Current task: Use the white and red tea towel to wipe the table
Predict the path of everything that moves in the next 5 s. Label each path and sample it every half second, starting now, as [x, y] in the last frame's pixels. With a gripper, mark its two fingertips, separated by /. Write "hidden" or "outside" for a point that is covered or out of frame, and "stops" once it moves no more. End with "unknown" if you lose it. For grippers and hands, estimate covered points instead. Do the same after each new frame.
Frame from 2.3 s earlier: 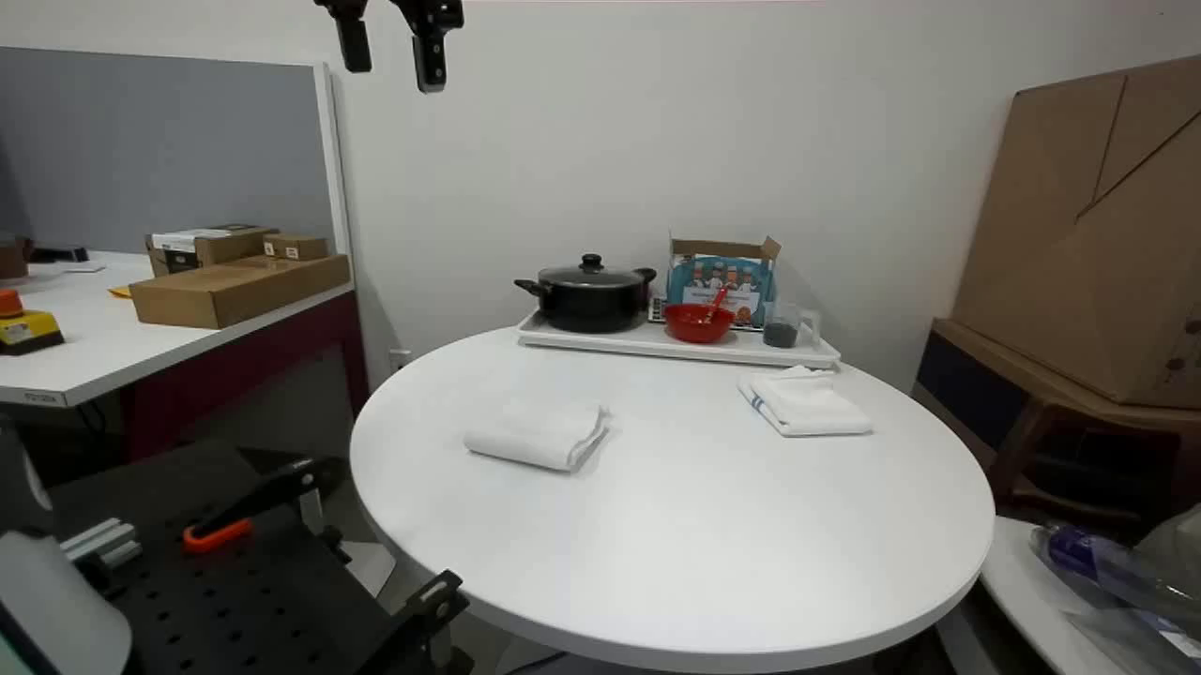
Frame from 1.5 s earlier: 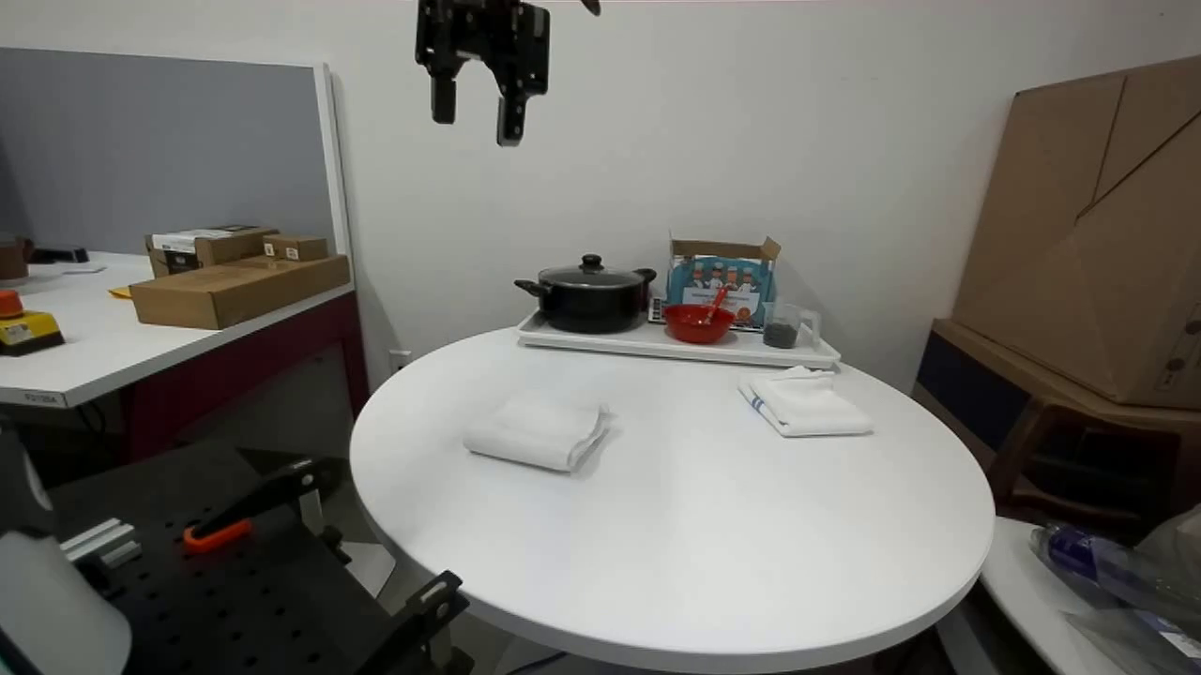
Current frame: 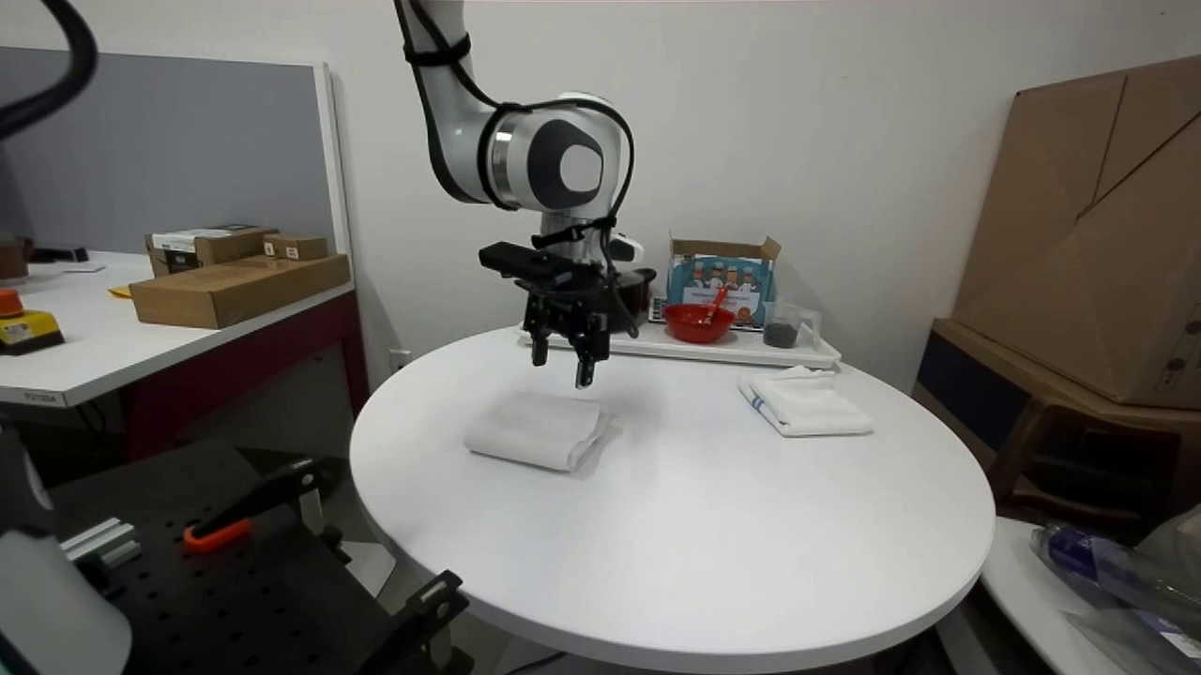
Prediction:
white and red tea towel: [539, 431] [539, 431] [539, 431] [538, 431] [531, 428] [514, 421] [508, 414] [507, 409] [512, 405] [529, 407] [561, 403]
gripper: [581, 386]/[541, 365] [574, 418]/[536, 396] [564, 433]/[539, 418] [559, 426]/[555, 423] [550, 424]/[546, 423] [528, 416]/[524, 415] [525, 413]/[521, 413] [509, 400]/[504, 400] [518, 397]/[513, 397] [528, 399]/[523, 400] [563, 389]/[558, 390]

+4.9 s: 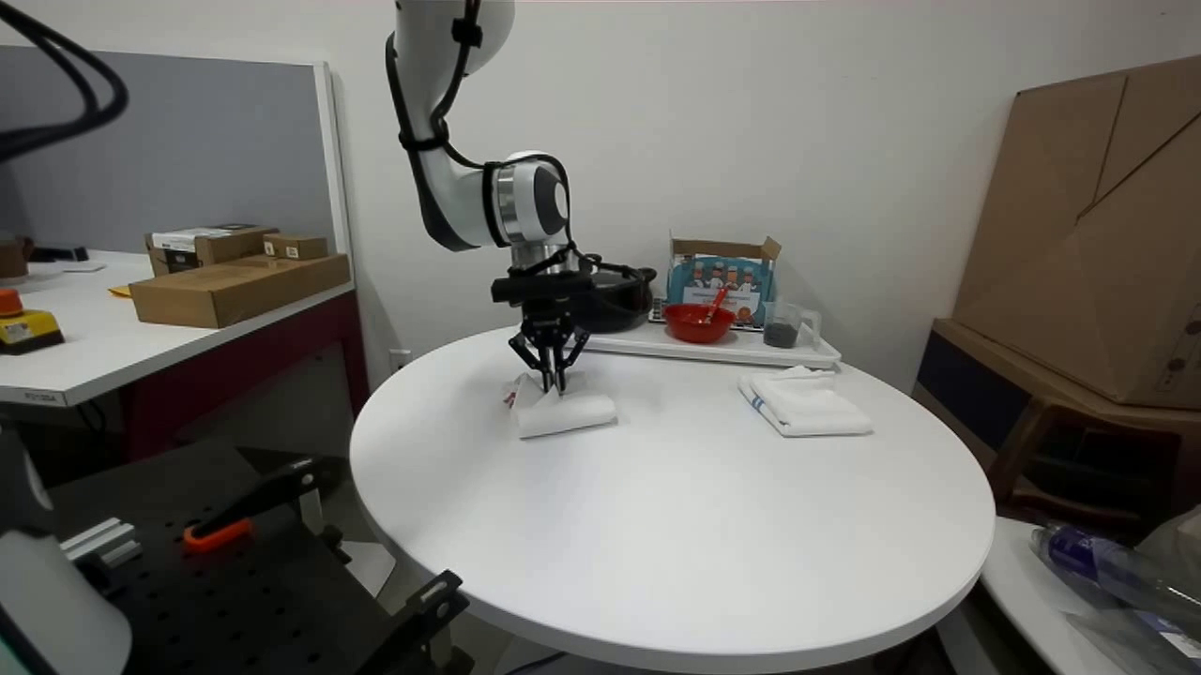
white and red tea towel: [559, 405] [573, 392] [567, 377] [536, 371] [543, 379] [572, 393] [600, 407] [641, 418] [621, 415] [555, 398] [507, 393]
gripper: [559, 392]/[555, 393] [574, 379]/[569, 380] [570, 372]/[566, 373] [530, 363]/[526, 363] [525, 365]/[521, 366] [545, 381]/[541, 382] [598, 398]/[593, 398] [647, 410]/[643, 410] [622, 408]/[617, 408] [551, 387]/[546, 388] [496, 387]/[491, 387]

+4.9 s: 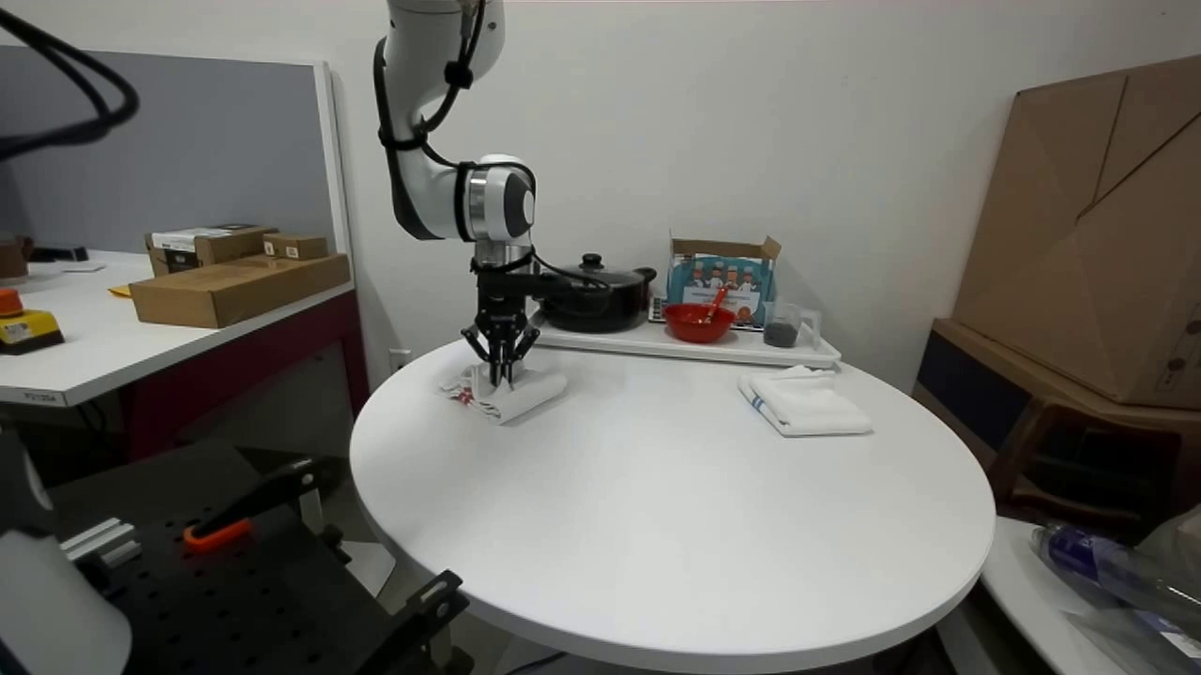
white and red tea towel: [503, 390] [517, 399] [531, 409] [594, 416] [649, 423] [640, 432] [608, 428] [558, 408] [513, 392] [484, 395] [454, 404]
gripper: [506, 385]/[502, 385] [482, 395]/[478, 395] [530, 400]/[525, 400] [602, 402]/[598, 403] [647, 409]/[642, 410] [639, 421]/[634, 422] [605, 420]/[600, 420] [556, 401]/[551, 402] [511, 385]/[507, 387] [481, 387]/[477, 388] [448, 399]/[444, 400]

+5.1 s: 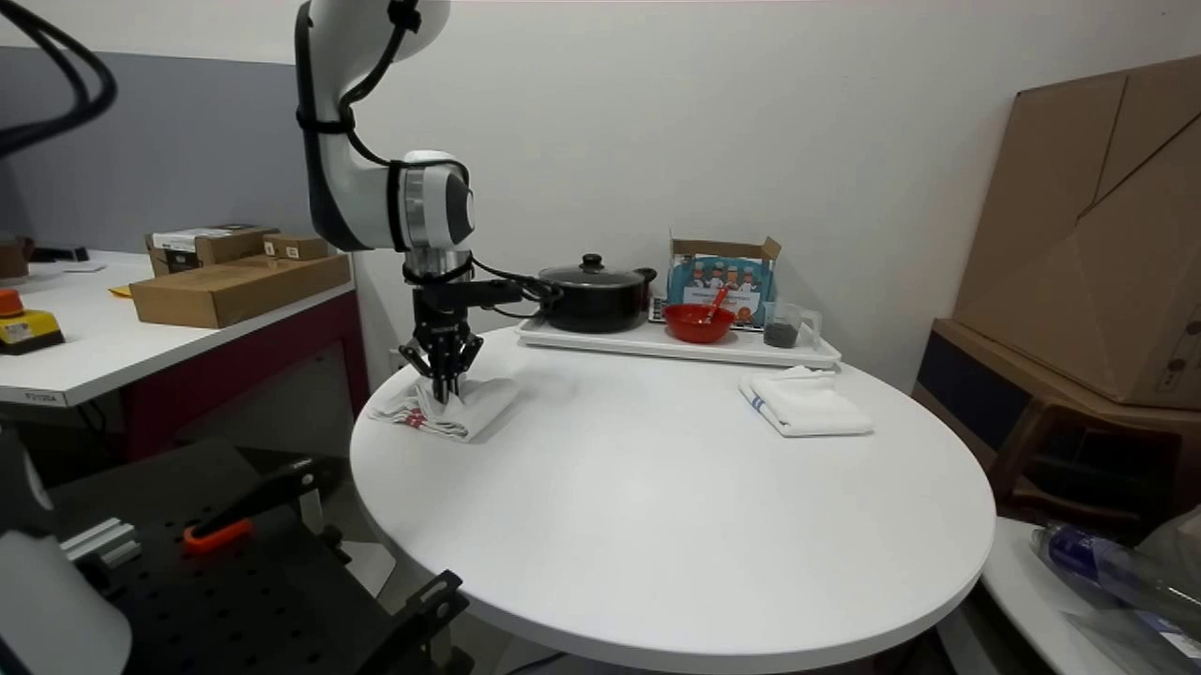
white and red tea towel: [447, 407] [508, 405] [576, 412] [630, 428] [643, 440] [611, 438] [566, 428] [521, 417] [500, 401] [480, 385] [482, 372]
gripper: [451, 400]/[446, 401] [506, 397]/[503, 399] [573, 402]/[569, 404] [626, 417]/[621, 419] [641, 428]/[636, 430] [608, 424]/[603, 425] [566, 417]/[561, 418] [519, 406]/[515, 408] [476, 394]/[471, 396] [449, 380]/[445, 382] [480, 363]/[476, 365]

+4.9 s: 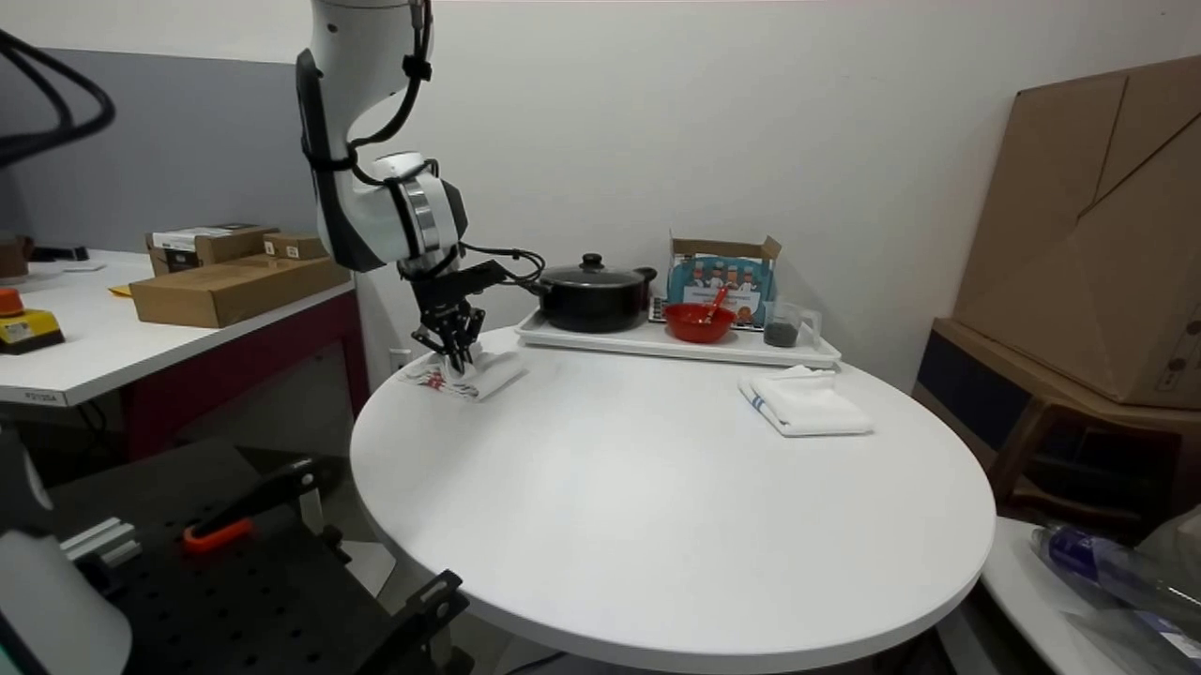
white and red tea towel: [465, 373] [529, 370] [584, 370] [611, 384] [586, 405] [516, 421] [468, 423] [448, 412] [450, 390] [490, 373] [561, 374]
gripper: [465, 367]/[461, 369] [527, 358]/[523, 360] [585, 358]/[581, 359] [615, 365]/[611, 366] [585, 401]/[580, 402] [517, 414]/[512, 415] [468, 412]/[463, 412] [449, 404]/[444, 406] [451, 383]/[447, 385] [485, 364]/[481, 365] [557, 365]/[553, 366]

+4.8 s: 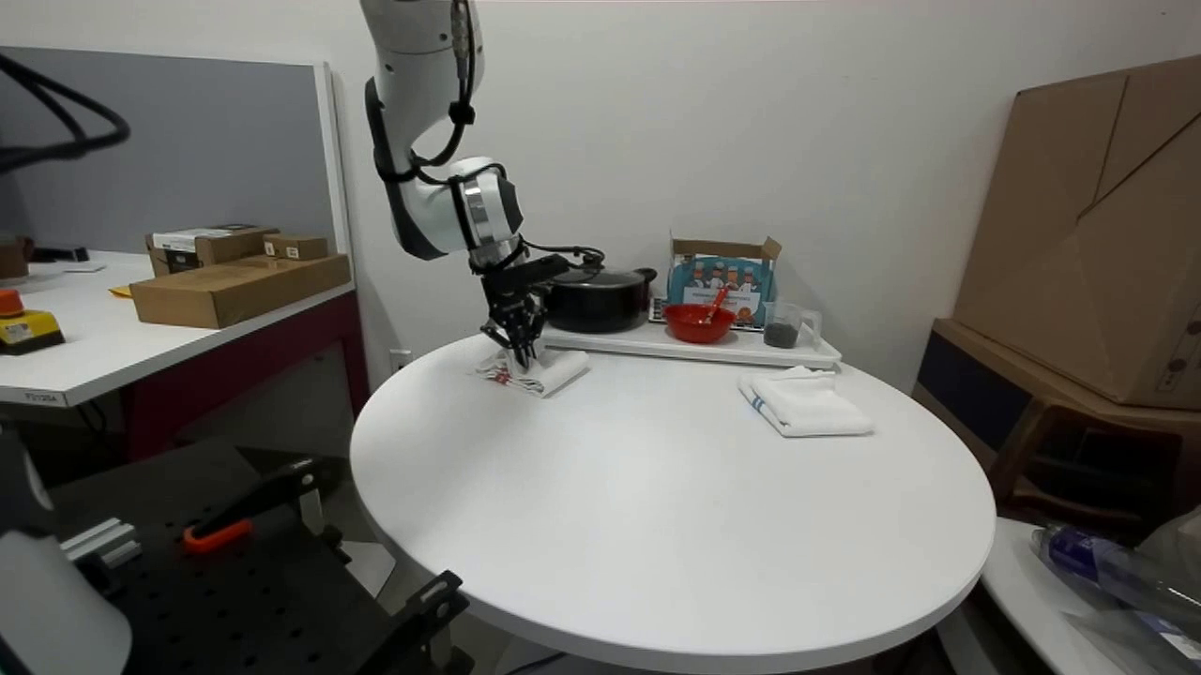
white and red tea towel: [533, 369] [603, 382] [666, 407] [715, 439] [736, 467] [682, 483] [628, 499] [574, 511] [511, 475] [454, 439] [474, 415]
gripper: [528, 362]/[524, 364] [599, 373]/[595, 375] [661, 396]/[657, 397] [705, 425]/[700, 427] [725, 453]/[720, 454] [712, 494]/[706, 495] [648, 523]/[641, 523] [576, 491]/[570, 491] [493, 449]/[487, 450] [454, 427]/[448, 428] [456, 403]/[451, 405]

